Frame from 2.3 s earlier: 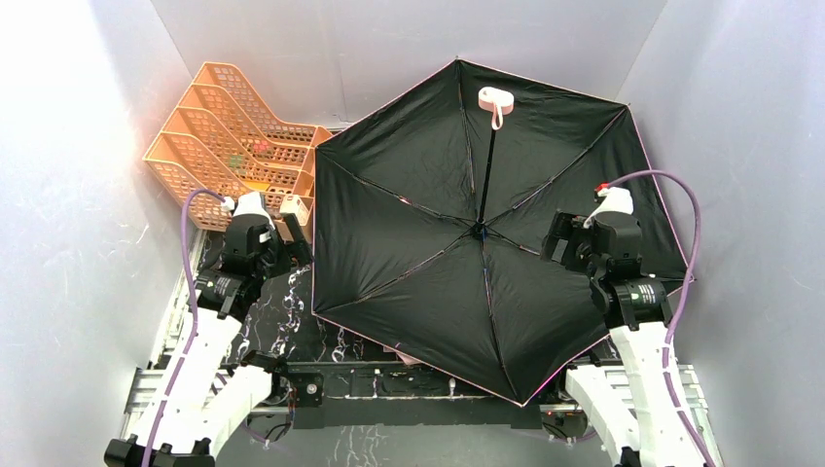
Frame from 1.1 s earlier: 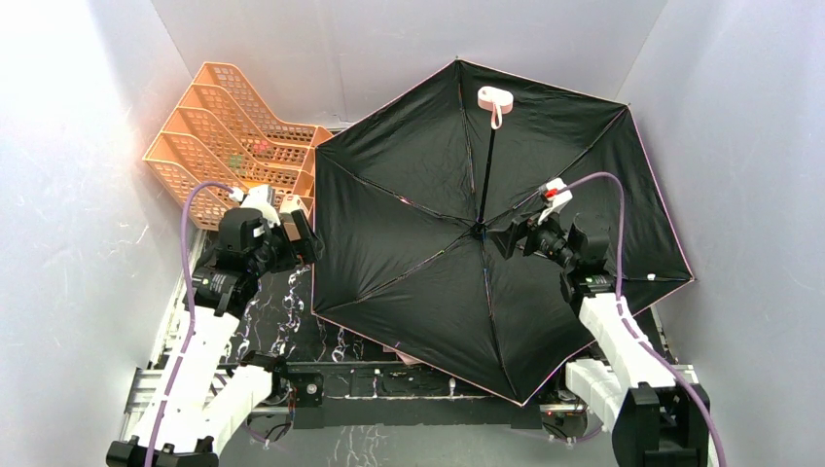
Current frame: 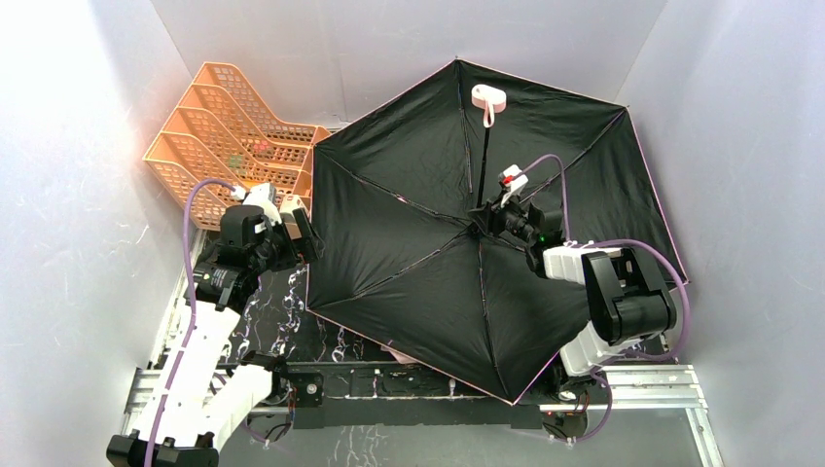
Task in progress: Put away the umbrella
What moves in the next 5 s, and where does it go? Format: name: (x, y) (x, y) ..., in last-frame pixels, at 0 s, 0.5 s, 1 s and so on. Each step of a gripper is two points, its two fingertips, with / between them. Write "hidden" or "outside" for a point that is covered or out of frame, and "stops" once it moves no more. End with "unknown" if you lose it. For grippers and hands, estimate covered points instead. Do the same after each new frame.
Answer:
pink umbrella with black lining: (486, 223) (502, 196) (515, 169) (514, 153) (513, 136) (512, 124) (506, 125) (503, 128) (495, 131) (487, 133) (478, 135)
robot's left gripper: (288, 251)/(324, 244) (288, 249)/(323, 241) (279, 207)/(316, 199) (282, 174)/(318, 170) (297, 168)/(332, 168) (330, 151)/(360, 153) (376, 181)/(401, 188) (410, 205)/(423, 211) (417, 209)/(418, 210) (407, 214)/(408, 214) (407, 219)/(408, 219)
robot's right gripper: (469, 211)/(477, 205) (471, 202)/(472, 200) (484, 177)/(486, 174) (480, 145)/(482, 141) (455, 160)/(456, 157) (462, 113)/(462, 110) (455, 116)/(456, 113) (454, 118)/(454, 115) (458, 128)/(462, 109) (460, 181)/(483, 153) (448, 174)/(466, 175)

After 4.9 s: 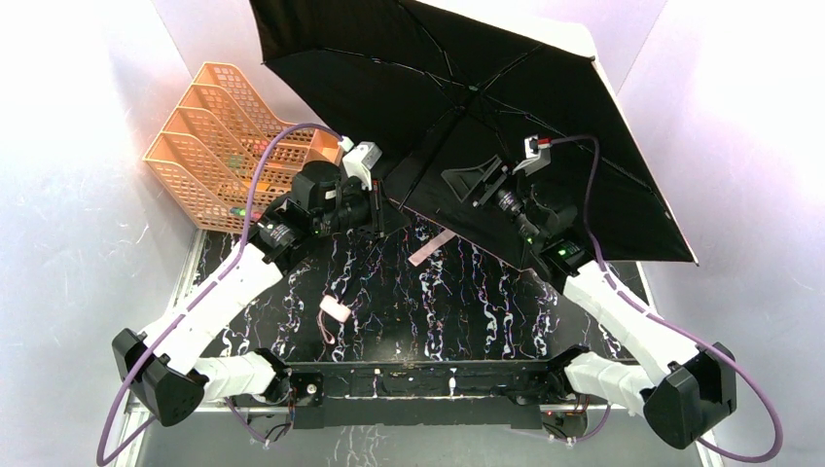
pink umbrella with black lining: (481, 135) (470, 133) (457, 133) (446, 137) (443, 154) stops
robot's left gripper: (408, 219)/(408, 219) (411, 222)/(411, 223) (412, 225)/(412, 225) (397, 225)/(415, 231) (423, 200)/(430, 204) (430, 197)/(430, 197) (426, 189)/(427, 189) (436, 198)/(437, 199) (445, 205)/(447, 205) (429, 211)/(440, 215) (416, 202)/(447, 215)
robot's right gripper: (446, 171)/(463, 175) (438, 153)/(446, 163) (426, 148)/(429, 152) (425, 158)/(425, 158) (417, 171)/(416, 171) (428, 165)/(429, 163) (448, 175)/(464, 174) (445, 167)/(459, 166) (442, 159)/(451, 161) (436, 166)/(438, 167) (431, 171)/(433, 171)

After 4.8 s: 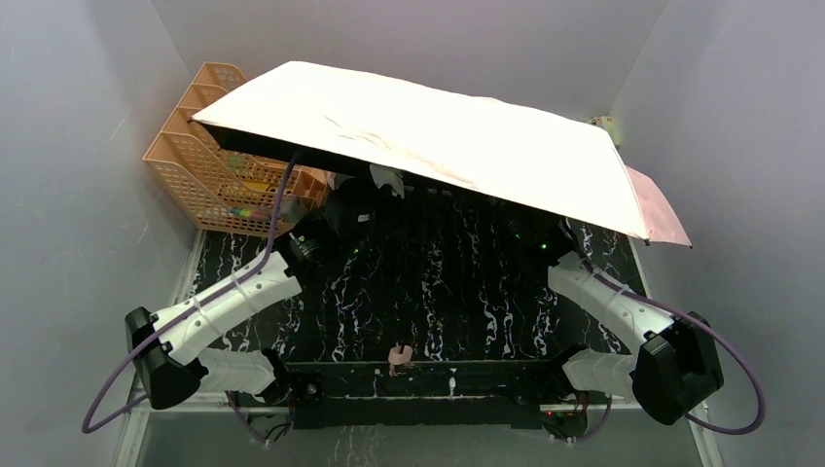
pink umbrella with black lining: (441, 156) (438, 160) (449, 158) (456, 166) (456, 181) (448, 189) (446, 190) (445, 190) (445, 191) (446, 192) (453, 215)
robot's left gripper: (420, 206)/(443, 216) (417, 203)/(449, 216) (419, 203)/(450, 217) (420, 203)/(452, 215) (439, 211)/(445, 213) (445, 217)/(446, 217) (446, 221)/(447, 221) (445, 221)/(446, 221) (445, 221)/(446, 221) (444, 220)/(445, 220) (446, 228)/(447, 228)
robot's right gripper: (435, 167)/(437, 167) (431, 171)/(432, 171) (431, 167)/(431, 168) (431, 170)/(431, 171) (434, 173)/(434, 173) (446, 173)/(447, 175) (448, 162)/(459, 162) (439, 152)/(452, 155) (437, 144)/(447, 146) (437, 142)/(441, 142) (445, 155)/(448, 155)

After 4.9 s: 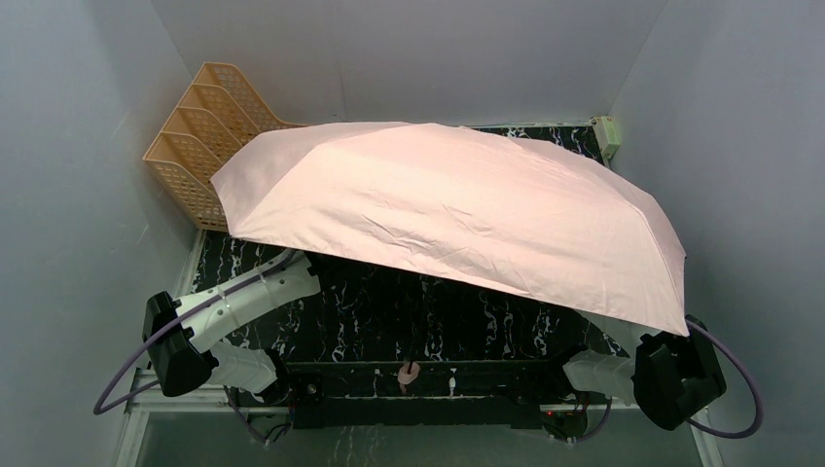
pink umbrella with black lining: (452, 217) (454, 210) (448, 205) (441, 206) (440, 200) (438, 195) (439, 190) (440, 183) (445, 204) (452, 219) (457, 211)
robot's left gripper: (448, 231)/(449, 231) (449, 227)/(450, 227) (441, 224)/(442, 224) (438, 221)/(440, 221) (440, 219)/(441, 220) (440, 217)/(442, 218) (441, 217)/(442, 218) (442, 215)/(443, 215) (439, 224)/(440, 224) (442, 224)/(443, 224) (449, 202)/(450, 202)
robot's right gripper: (451, 159)/(453, 159) (453, 151)/(456, 152) (456, 163)/(471, 164) (455, 182)/(479, 177) (451, 156)/(476, 152) (435, 151)/(457, 153) (432, 142)/(448, 145) (437, 141)/(440, 141) (438, 168)/(442, 169) (447, 175)/(450, 177) (451, 149)/(456, 152)

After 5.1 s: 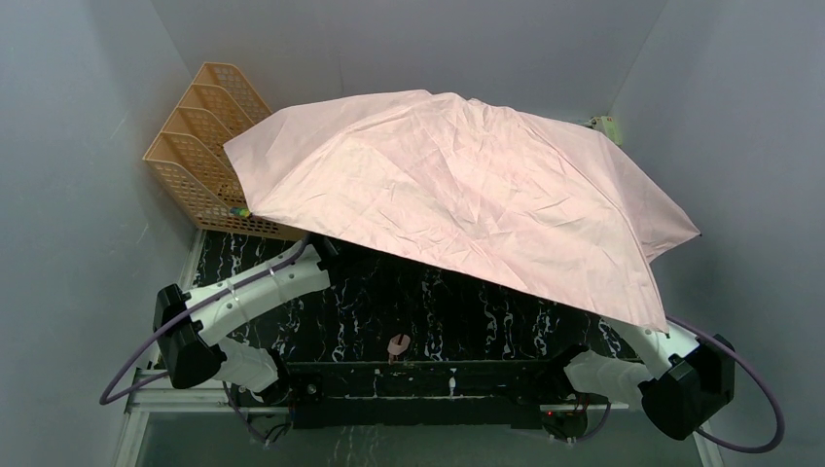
pink umbrella with black lining: (458, 206) (458, 189) (464, 167) (467, 165) (480, 159) (495, 154) (487, 181) (503, 186) stops
robot's left gripper: (449, 202)/(450, 202) (443, 186)/(460, 193) (431, 231)/(455, 244) (438, 277)/(451, 284) (436, 273)/(436, 273) (443, 234)/(443, 234) (432, 227)/(459, 243) (414, 272)/(446, 293) (398, 290)/(421, 306) (398, 298)/(413, 310) (402, 305)/(409, 311)
robot's right gripper: (451, 150)/(456, 152) (449, 151)/(453, 155) (460, 143)/(463, 148) (467, 138)/(471, 143) (463, 146)/(467, 151) (436, 196)/(440, 199) (446, 198)/(450, 202) (458, 193)/(462, 198) stops

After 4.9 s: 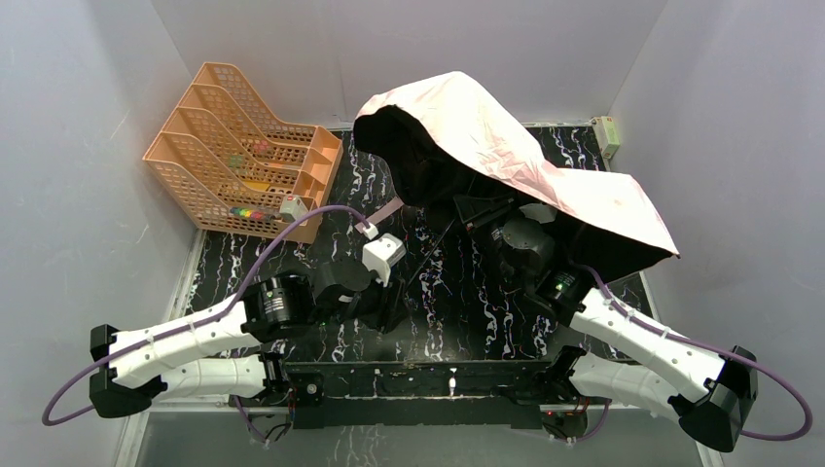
pink umbrella with black lining: (504, 190) (505, 191) (492, 197) (470, 202) (453, 188) (461, 236) (453, 238) (443, 235) (435, 234) stops
robot's left gripper: (401, 303)/(412, 312) (400, 301)/(407, 306) (426, 250)/(434, 255) (427, 234)/(436, 238) (399, 231)/(409, 235) (424, 282)/(432, 285) (424, 284)/(432, 287) (407, 280)/(415, 282) (409, 275)/(421, 277) (402, 263)/(434, 274) (347, 191)/(379, 189)
robot's right gripper: (460, 197)/(464, 203) (461, 198)/(465, 204) (435, 218)/(439, 222) (426, 222)/(430, 227) (397, 215)/(401, 221) (427, 267)/(432, 272) (443, 281)/(455, 292) (463, 298)/(479, 311) (464, 282)/(485, 288) (460, 225)/(488, 223) (529, 226)/(560, 242)

